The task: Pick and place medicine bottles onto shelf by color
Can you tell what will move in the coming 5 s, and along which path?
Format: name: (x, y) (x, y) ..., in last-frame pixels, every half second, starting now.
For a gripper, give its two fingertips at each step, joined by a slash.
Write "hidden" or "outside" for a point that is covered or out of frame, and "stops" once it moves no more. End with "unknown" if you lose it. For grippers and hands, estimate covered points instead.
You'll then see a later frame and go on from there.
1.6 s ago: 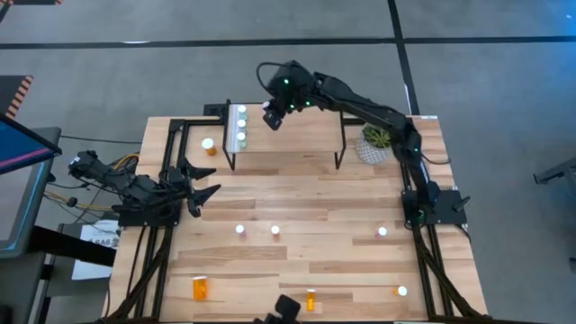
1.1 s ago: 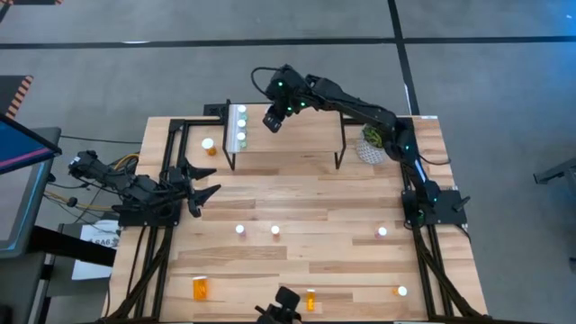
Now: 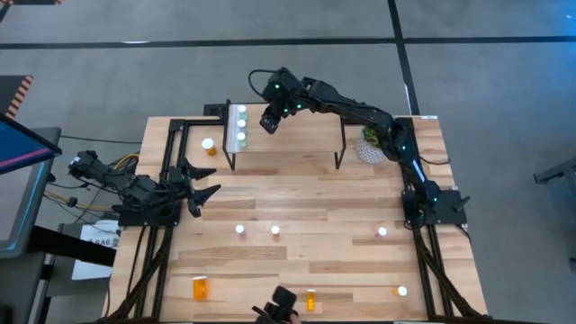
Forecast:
robot's right gripper: (262, 118)/(267, 111) (267, 122)/(272, 113) (269, 141)/(274, 132) (269, 136)/(276, 127) (271, 136)/(277, 129) (274, 126)/(276, 124) (269, 132)/(269, 132) (271, 127)/(271, 127) (270, 124)/(271, 123) (269, 123)/(269, 123) (271, 119)/(271, 119)

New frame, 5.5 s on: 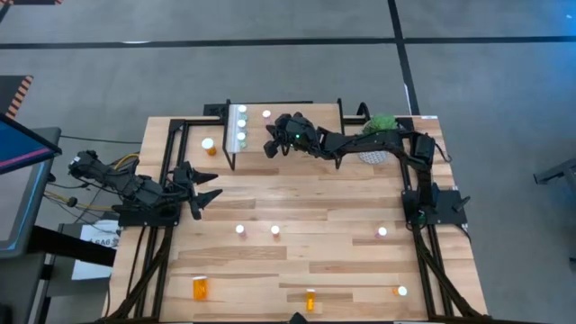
robot's left gripper: (219, 176)/(223, 190) (219, 177)/(223, 190) (219, 177)/(223, 190) (219, 176)/(223, 190) (219, 177)/(223, 190) (225, 193)/(225, 208) (239, 204)/(238, 220) (239, 218)/(239, 219) (236, 227)/(236, 227) (238, 231)/(238, 234) (241, 224)/(240, 234)
robot's right gripper: (267, 127)/(267, 127) (262, 128)/(262, 128) (264, 124)/(264, 124) (266, 120)/(266, 120) (264, 127)/(264, 127) (289, 149)/(289, 149) (314, 180)/(314, 179) (312, 198)/(312, 198) (297, 206)/(297, 206) stops

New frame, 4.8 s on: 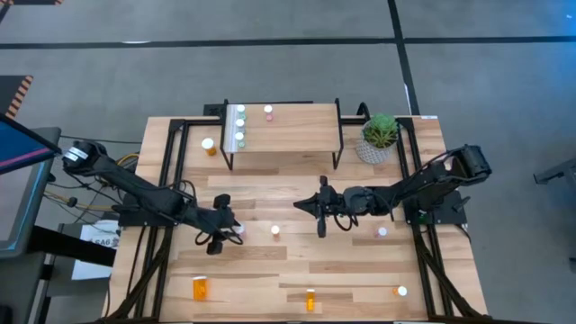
pink medicine bottle: (241, 231) (241, 231) (240, 231) (236, 229) (237, 231) hidden hidden hidden (259, 139) (261, 135) (265, 129)
robot's left gripper: (240, 227)/(239, 235) (241, 223)/(240, 236) (241, 221)/(241, 234) (241, 219)/(240, 232) (242, 222)/(242, 235) (244, 224)/(243, 237) (242, 224)/(241, 233) (251, 208)/(251, 215) (261, 144)/(263, 151) (269, 127)/(270, 133) (266, 120)/(268, 126)

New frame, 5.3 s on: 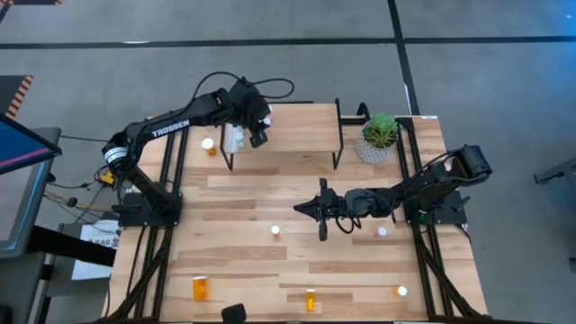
robot's left gripper: (266, 120)/(268, 126) (266, 122)/(268, 128) (267, 123)/(269, 129) (267, 121)/(270, 130) (266, 106)/(270, 117) (244, 129)/(246, 140) (233, 170)/(233, 182) (232, 169)/(231, 182) (228, 163)/(229, 176) stops
robot's right gripper: (294, 208)/(294, 208) (294, 208)/(294, 208) (294, 208)/(294, 208) (294, 208)/(294, 208) (293, 206)/(293, 206) (294, 208)/(294, 208) (297, 207)/(299, 201) (346, 224)/(351, 219) (372, 239)/(379, 236) (378, 231)/(387, 229) (377, 232)/(389, 228)

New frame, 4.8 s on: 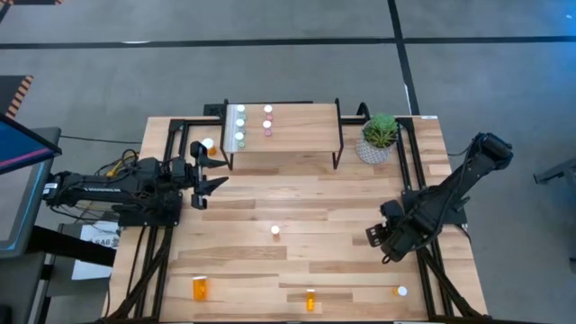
pink medicine bottle: hidden hidden hidden (347, 190) (324, 159) (293, 131) (279, 129) (275, 135) (273, 134) stops
robot's right gripper: (377, 232)/(389, 228) (377, 231)/(388, 229) (379, 231)/(386, 229) (360, 216)/(367, 214) (316, 153)/(321, 150) (289, 133)/(295, 128) (274, 132)/(279, 126) (269, 142)/(273, 136) stops

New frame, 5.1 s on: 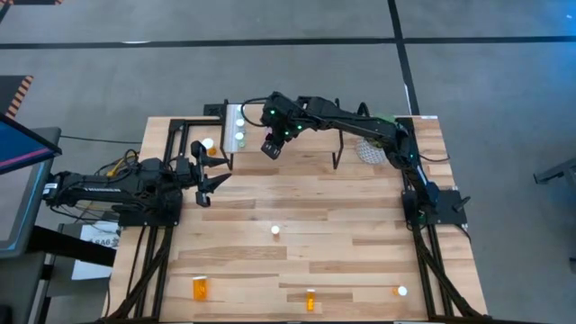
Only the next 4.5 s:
pink medicine bottle: (271, 139) (279, 172) (286, 202) (285, 216) (284, 214) (281, 210) stops
robot's right gripper: (267, 144)/(271, 138) (266, 144)/(272, 137) (277, 157)/(282, 148) (294, 182)/(299, 173) (288, 222)/(291, 212) (285, 225)/(289, 212) (286, 211)/(289, 197) (286, 207)/(287, 194) (283, 204)/(283, 191) (285, 209)/(285, 197)

